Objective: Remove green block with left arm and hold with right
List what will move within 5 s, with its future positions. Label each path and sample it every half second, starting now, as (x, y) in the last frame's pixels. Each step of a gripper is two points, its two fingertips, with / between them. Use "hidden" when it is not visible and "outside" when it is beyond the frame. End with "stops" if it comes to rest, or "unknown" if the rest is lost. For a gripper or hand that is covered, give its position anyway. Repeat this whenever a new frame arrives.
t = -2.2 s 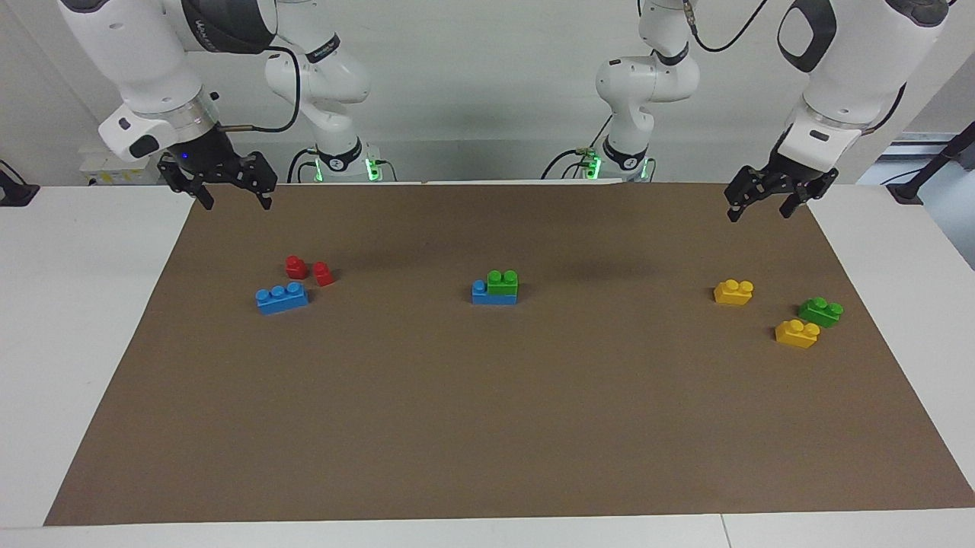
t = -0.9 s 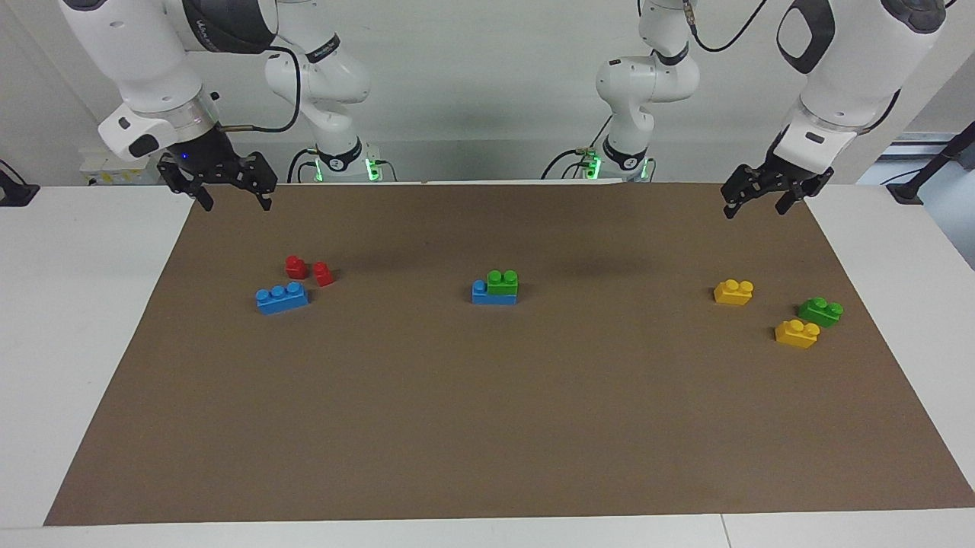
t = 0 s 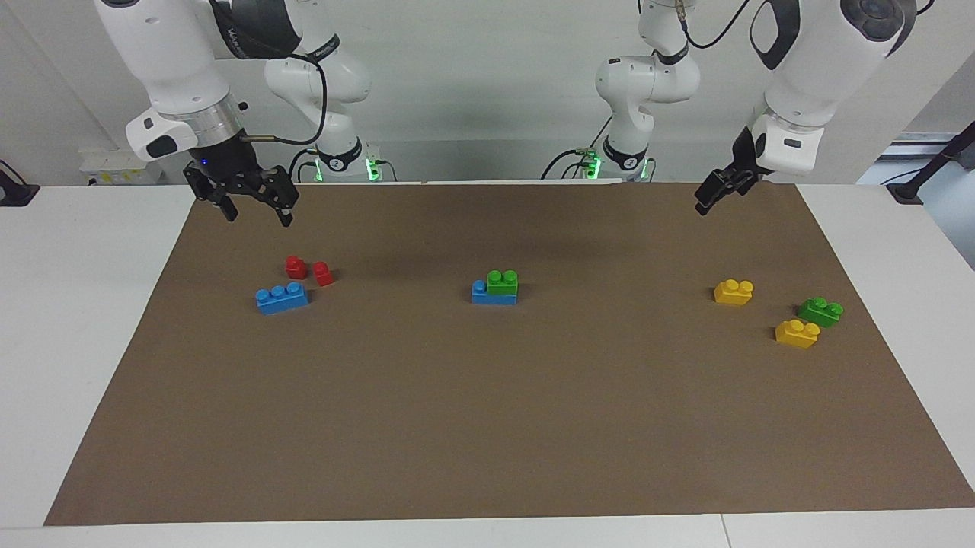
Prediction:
robot's left gripper: (705, 210)/(741, 191) (665, 210)/(692, 183) (632, 214)/(639, 179) (595, 221)/(592, 186) (554, 231)/(547, 197) (523, 252)/(515, 219) (513, 266)/(504, 233) (514, 280)/(504, 248) (513, 292)/(503, 260) stops
robot's right gripper: (235, 218)/(286, 222) (277, 218)/(316, 232) (304, 211)/(331, 235) (329, 204)/(351, 232) (345, 225)/(352, 260) (398, 240)/(399, 276) (412, 247)/(411, 282) (435, 254)/(435, 288) (450, 257)/(453, 290) (458, 260)/(462, 293) (472, 269)/(474, 301)

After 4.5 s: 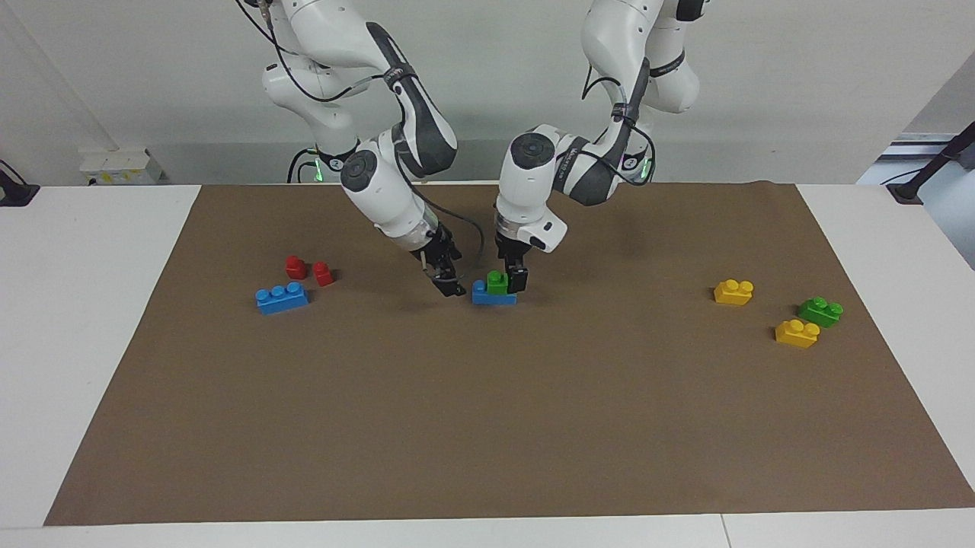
green block: (503, 283) (503, 283) (503, 283) (503, 283) (503, 282) (503, 281) (507, 277) (519, 271) (564, 274) (643, 283) (692, 287)
long blue block: (494, 294) (494, 294) (494, 294) (494, 293) (495, 293) (495, 293) (495, 292) (495, 292) (467, 295) (393, 303) (332, 312)
robot's left gripper: (512, 292)/(502, 260) (511, 292)/(502, 260) (511, 293)/(503, 261) (511, 293)/(503, 261) (511, 294)/(503, 262) (510, 292)/(505, 269) (509, 290)/(507, 278) (531, 280)/(527, 268) (581, 280)/(578, 268) (655, 295)/(654, 282) (710, 299)/(711, 286)
robot's right gripper: (459, 261)/(462, 294) (472, 269)/(475, 301) (474, 275)/(476, 304) (476, 282)/(478, 300) (478, 285)/(478, 297) (478, 286)/(478, 298) (478, 286)/(479, 298) (478, 287)/(479, 299) (462, 288)/(463, 300) (363, 297)/(364, 310) (311, 309)/(311, 322)

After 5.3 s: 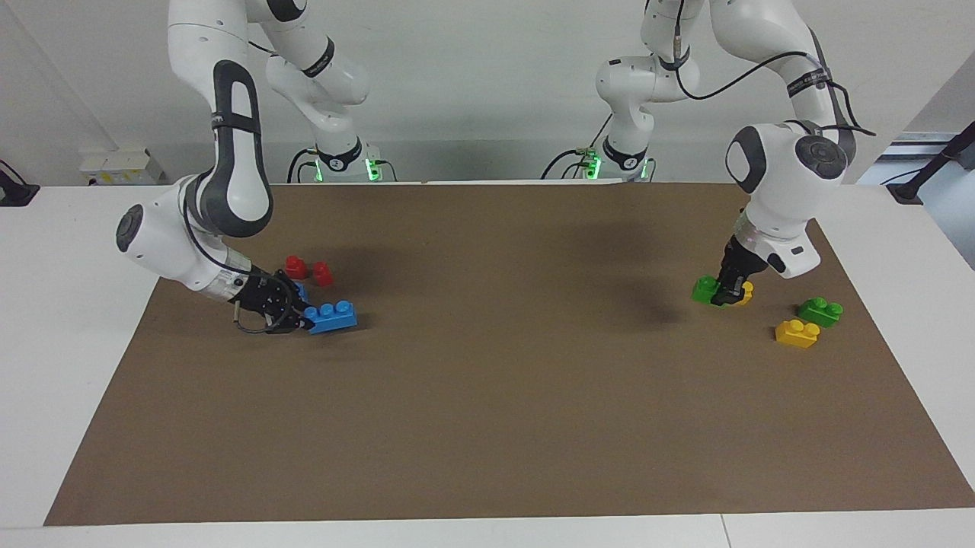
green block: (711, 291) (722, 319) (728, 332) stops
long blue block: (329, 318) (312, 326) stops
robot's left gripper: (725, 307)/(727, 295) (728, 330)/(730, 318) (735, 342)/(736, 330) (740, 343)/(741, 331) (745, 351)/(747, 323) (757, 339)/(763, 307) (756, 304)/(779, 278) (743, 255)/(782, 241) (731, 211)/(775, 202) (729, 196)/(775, 189) (727, 189)/(774, 182)
robot's right gripper: (310, 317)/(310, 330) (296, 320)/(295, 333) (297, 323)/(295, 339) (293, 306)/(290, 341) (257, 280)/(271, 309) (215, 257)/(254, 269) (220, 224)/(272, 226) (218, 215)/(267, 215) (213, 215)/(262, 216) stops

